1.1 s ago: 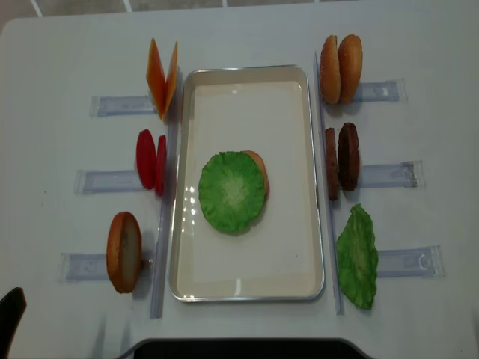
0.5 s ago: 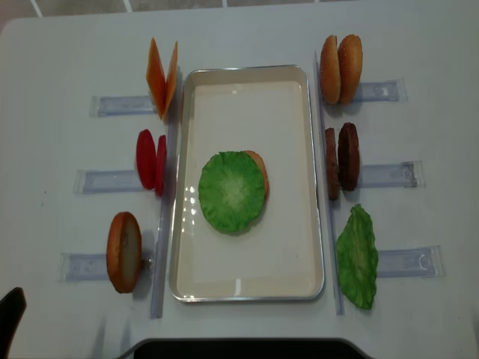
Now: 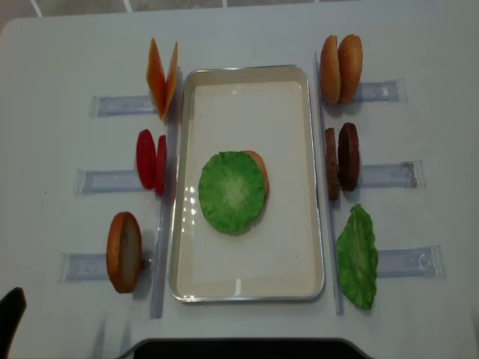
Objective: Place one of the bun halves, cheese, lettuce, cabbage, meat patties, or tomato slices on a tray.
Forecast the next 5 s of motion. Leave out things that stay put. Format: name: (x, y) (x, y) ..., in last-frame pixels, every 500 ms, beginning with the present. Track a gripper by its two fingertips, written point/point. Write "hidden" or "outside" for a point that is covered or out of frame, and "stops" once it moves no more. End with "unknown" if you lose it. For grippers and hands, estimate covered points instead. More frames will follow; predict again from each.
red tomato slice: (161, 165) (161, 165) (161, 165) (161, 165) (161, 165) (168, 162) (184, 153) (205, 149) (241, 160) (243, 168) (244, 175)
black robot gripper: (21, 289)/(16, 289) (31, 256)/(2, 258) (82, 147)/(58, 151) (118, 143)/(94, 147) (154, 138)/(130, 142) (178, 137)/(157, 141) (188, 142)/(173, 144) (204, 148)/(195, 149) (237, 159)/(230, 162) (240, 167)/(232, 169) (241, 174)/(231, 177)

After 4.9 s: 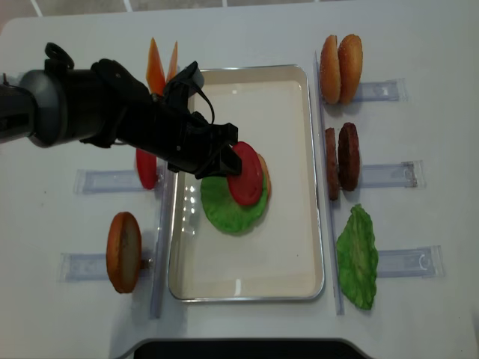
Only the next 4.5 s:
red tomato slice: (245, 174) (241, 178) (237, 184) stops
black robot gripper: (240, 172)/(233, 174) (243, 180)/(225, 185) (223, 164)/(198, 169) (169, 142)/(139, 146) (101, 129)/(70, 131) (52, 159)/(21, 161) (37, 253)/(12, 256) (36, 277)/(10, 276) (14, 286)/(9, 286) (13, 286)/(9, 286)

